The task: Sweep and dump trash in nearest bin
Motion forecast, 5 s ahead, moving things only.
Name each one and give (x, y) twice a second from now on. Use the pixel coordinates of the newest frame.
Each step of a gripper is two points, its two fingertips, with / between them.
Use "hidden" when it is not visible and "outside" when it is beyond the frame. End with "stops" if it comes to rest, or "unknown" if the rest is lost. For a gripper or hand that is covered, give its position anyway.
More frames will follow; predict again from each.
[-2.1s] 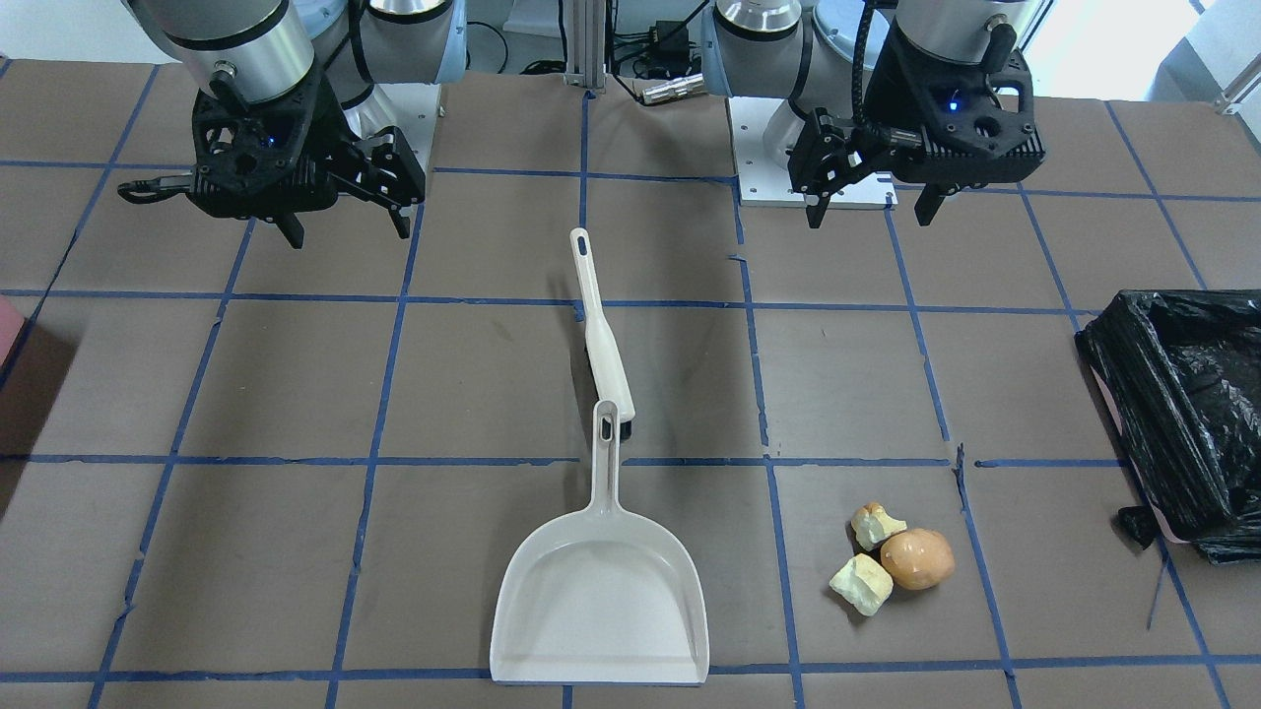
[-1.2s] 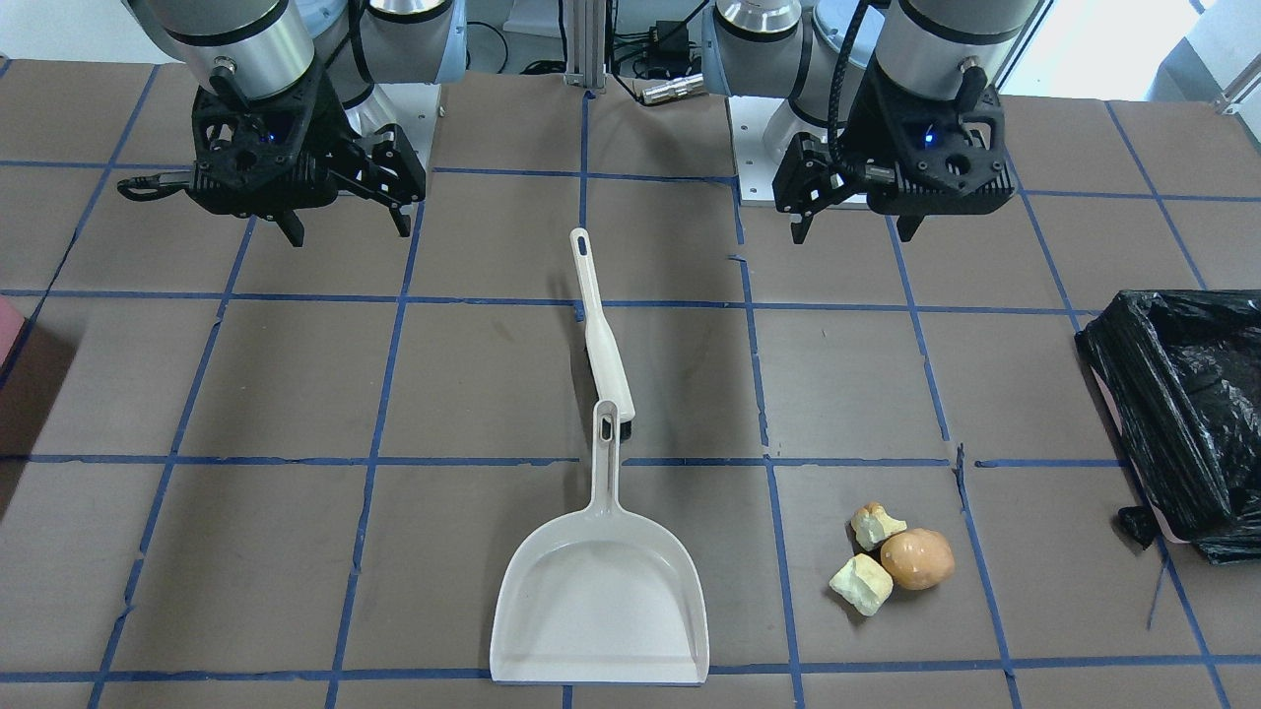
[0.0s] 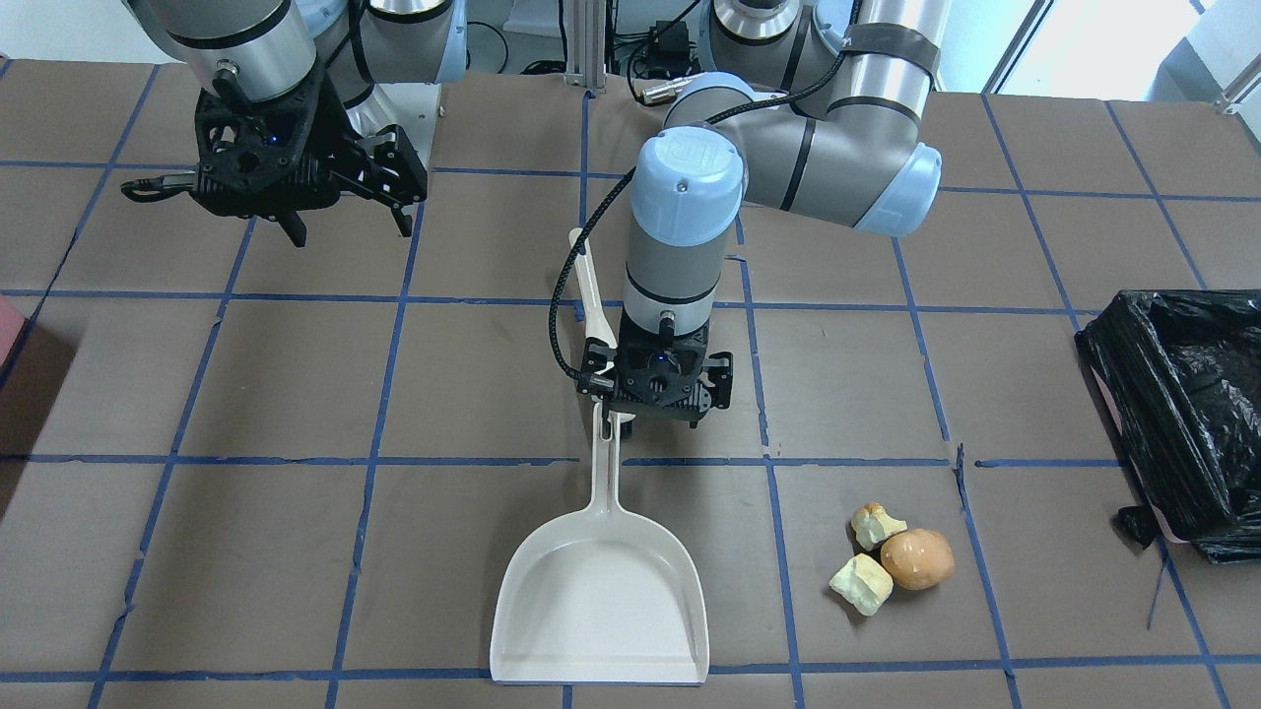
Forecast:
white dustpan: (601, 579) (601, 579) (601, 579) (595, 580) (589, 585) (616, 602) (668, 595) (732, 578) (817, 546) (887, 519) (935, 497)
robot's left gripper: (691, 419)/(612, 410) (663, 441)/(589, 434) (641, 438)/(570, 429) (626, 440)/(582, 435) (615, 442)/(590, 439) (634, 451)/(607, 447) (700, 451)/(672, 446) (799, 428)/(770, 417) (913, 406)/(886, 390) (1002, 395)/(977, 376) (1084, 387)/(1062, 365)
robot's right gripper: (404, 231)/(306, 240) (404, 232)/(306, 240) (406, 233)/(308, 241) (408, 233)/(311, 242) (409, 232)/(312, 241) (412, 232)/(314, 240) (444, 233)/(352, 240) (545, 231)/(465, 243) (602, 237)/(532, 249) (596, 252)/(531, 263) (603, 261)/(543, 273)

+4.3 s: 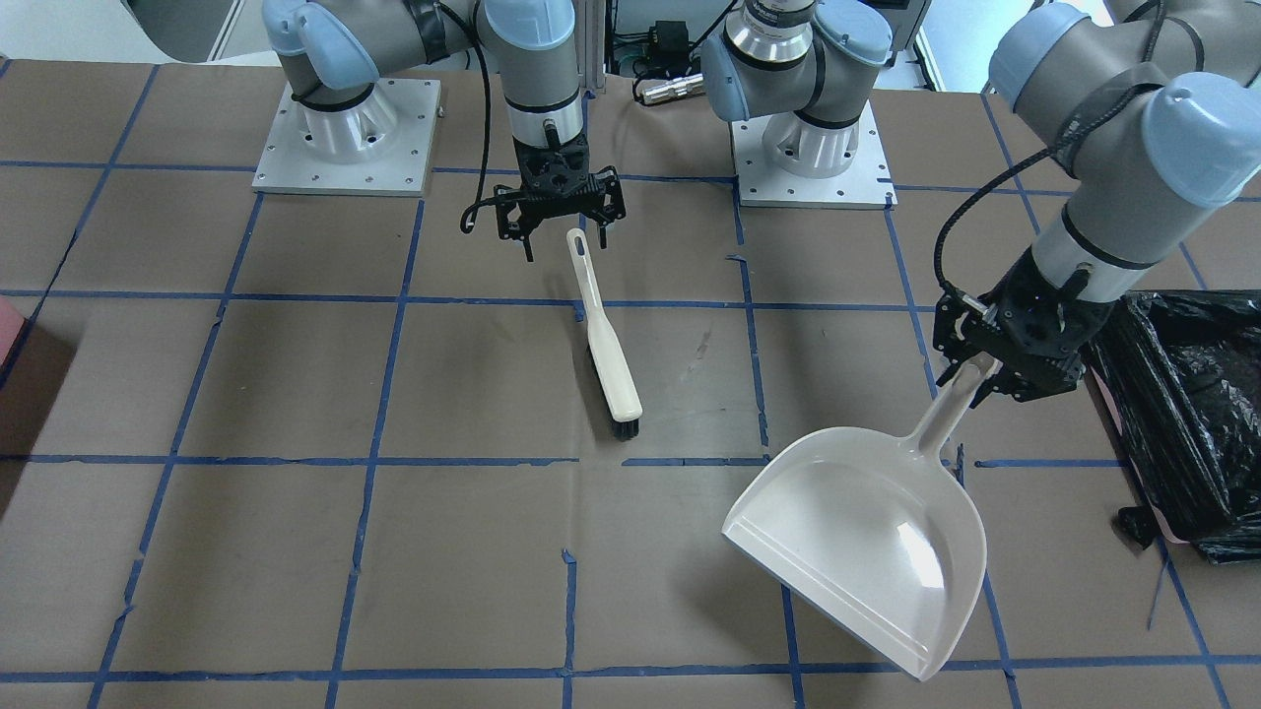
white dustpan: (867, 528) (915, 506) (963, 484) (1011, 462) (1020, 469) (1023, 483) (1025, 497) (1019, 508) (997, 514) (974, 519) (956, 520)
white hand brush: (603, 339) (605, 339) (607, 340) (609, 341) (616, 339) (617, 345) (618, 353) (636, 368) (685, 394) (734, 420) (773, 451)
brown potato: hidden hidden hidden (916, 559) (916, 559) (916, 559) (916, 559) (912, 561) (901, 566) (890, 571) (872, 574)
bread chunk with orange crust: hidden hidden hidden (861, 583) (861, 583) (861, 583) (861, 583) (859, 586) (854, 596) (848, 605) (835, 620)
robot's left gripper: (966, 398)/(940, 381) (1053, 390)/(1030, 369) (1122, 377)/(1102, 354) (1149, 397)/(1132, 374) (1158, 420)/(1142, 396) (1165, 440)/(1150, 415) (1177, 461)/(1162, 436) (1159, 471)/(1145, 447) (1137, 481)/(1125, 457) (1114, 490)/(1102, 465) (1091, 492)/(1080, 468)
robot's right gripper: (599, 247)/(532, 258) (600, 258)/(537, 269) (608, 261)/(549, 275) (608, 262)/(556, 275) (597, 268)/(579, 273) (603, 274)/(584, 278) (620, 271)/(600, 273) (657, 277)/(638, 272) (736, 321)/(719, 310) (797, 355)/(780, 342) (830, 383)/(813, 372)

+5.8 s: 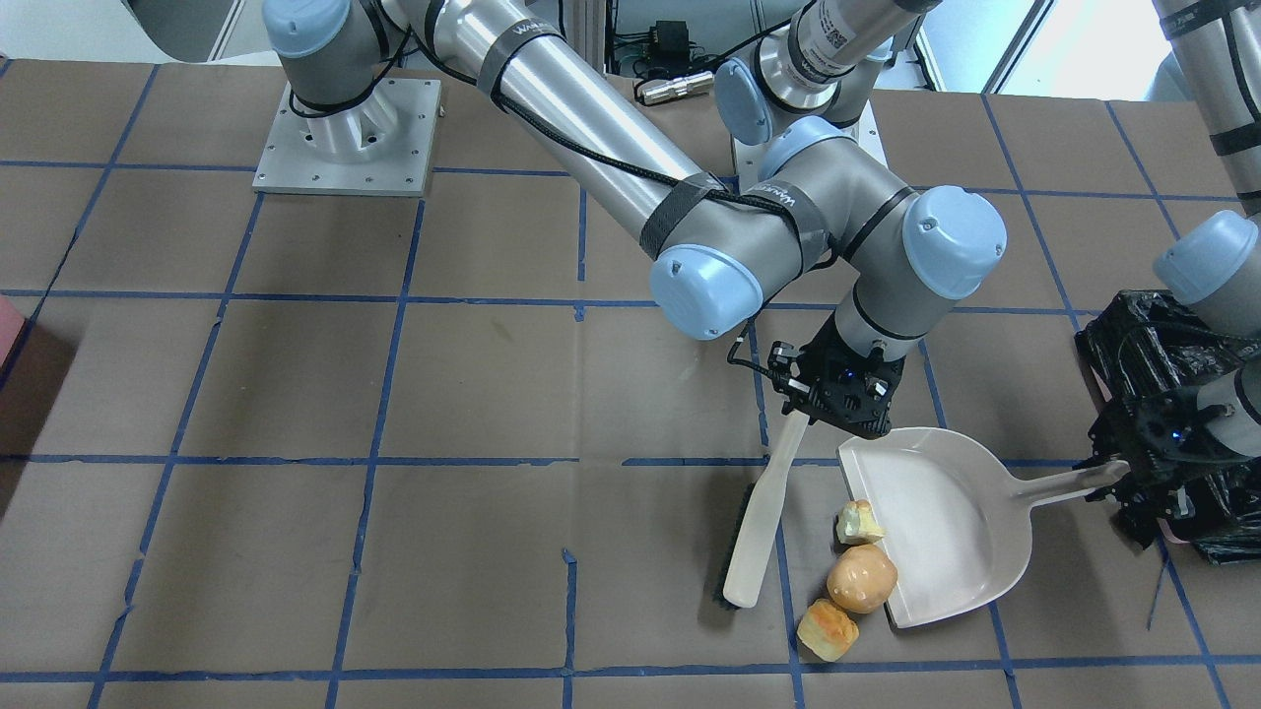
white dustpan: (952, 522) (951, 523) (950, 525) (950, 526) (950, 526) (950, 526) (950, 526) (958, 524) (981, 521) (1005, 517) (1044, 496)
white hand brush: (764, 510) (799, 516) (833, 523) (860, 520) (863, 484) (866, 448) (768, 380) (668, 332) (630, 340) (592, 349) (568, 354)
brown potato: (861, 579) (881, 566) (901, 552) (920, 538) (938, 524) (955, 510) (959, 506) (968, 503) (991, 496) (1014, 488) (1056, 465)
small pale food scrap: (857, 524) (865, 514) (873, 504) (882, 494) (897, 485) (912, 475) (916, 473) (923, 471) (941, 467) (959, 462) (999, 444)
bread chunk with orange crust: (827, 630) (853, 622) (879, 613) (903, 602) (925, 583) (946, 564) (952, 559) (962, 558) (990, 553) (1019, 549) (1038, 546)
robot's left gripper: (1086, 492)/(1075, 468) (1086, 491)/(1075, 467) (1086, 491)/(1074, 467) (1084, 491)/(1073, 467) (1084, 491)/(1072, 466) (1084, 491)/(1073, 466) (1085, 490)/(1073, 466) (1087, 490)/(1075, 465) (1083, 492)/(1071, 468) (1096, 483)/(1081, 459) (1149, 438)/(1130, 416)
robot's right gripper: (806, 418)/(786, 410) (793, 442)/(773, 436) (803, 457)/(782, 455) (851, 406)/(832, 410) (896, 375)/(877, 381) (857, 354)/(836, 360) (743, 271)/(722, 275) (635, 223)/(614, 226) (577, 251)/(558, 255) (560, 268)/(542, 271) (568, 270)/(550, 273)

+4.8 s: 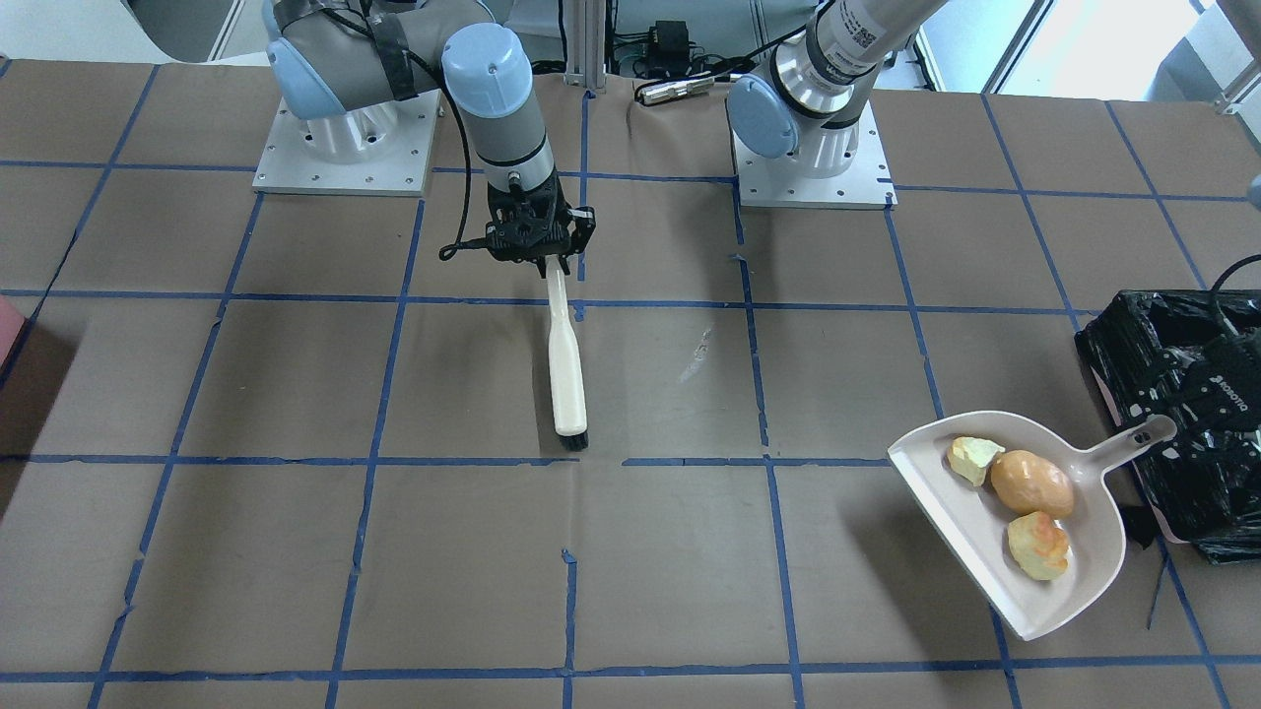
white dustpan: (1021, 514) (1098, 455) (1174, 396) (1234, 347) (1237, 334) (1241, 327) (1242, 315) (1243, 304) (1244, 294) (1245, 290) (1223, 326)
brown potato: (1030, 483) (1113, 426) (1196, 370) (1259, 327) hidden hidden hidden hidden (1188, 368) (1188, 367) hidden
small pale food scrap: (971, 459) (1060, 410) (1149, 362) (1221, 322) (1234, 309) (1243, 305) (1233, 305) (1223, 305) (1216, 305) hidden hidden
robot's left gripper: (1132, 453)/(1114, 430) (1199, 397)/(1177, 376) outside outside outside outside outside outside outside outside outside
robot's right gripper: (564, 272)/(546, 274) (579, 265)/(561, 267) (587, 268)/(568, 271) (602, 270)/(551, 276) (583, 274)/(515, 276) (501, 263)/(418, 265) (341, 223)/(236, 231) (332, 167)/(225, 173) (309, 135)/(198, 138) (295, 125)/(183, 127) (292, 44)/(175, 44)

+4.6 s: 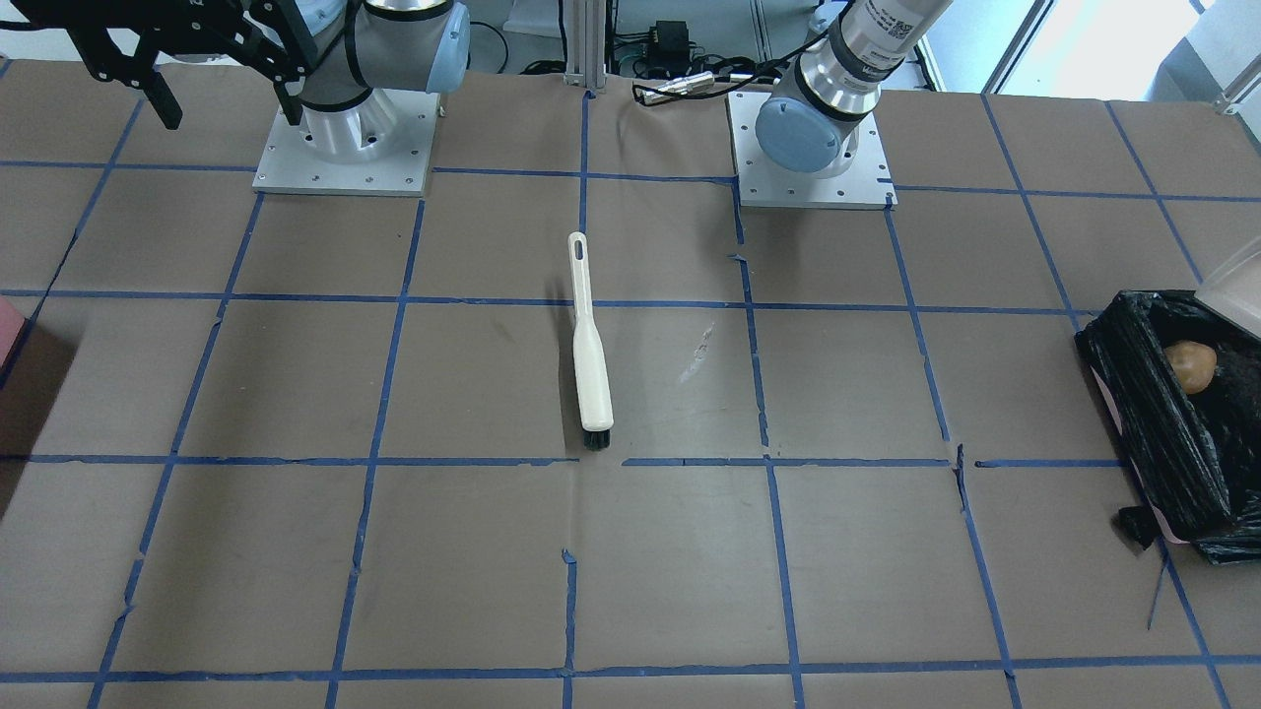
white dustpan: (1245, 289) (1219, 331) (1193, 373) (1095, 415) (928, 456) (817, 490) (724, 520) (667, 539) (609, 558) (576, 568) (576, 566)
robot's left gripper: outside outside outside (1255, 290)/(1222, 272) (1051, 337)/(1024, 317) (911, 346)/(884, 329) (796, 370)/(768, 360) (691, 414)/(663, 409) (613, 421)/(586, 418) stops
robot's right gripper: (293, 119)/(179, 120) (295, 36)/(179, 36) (299, 36)/(185, 34) (269, 102)/(152, 96) (249, 320)/(133, 317) (256, 188)/(135, 181) (325, 196)/(217, 200) (335, 230)/(231, 234) (343, 241)/(241, 246) (344, 248)/(243, 254) (341, 223)/(236, 229)

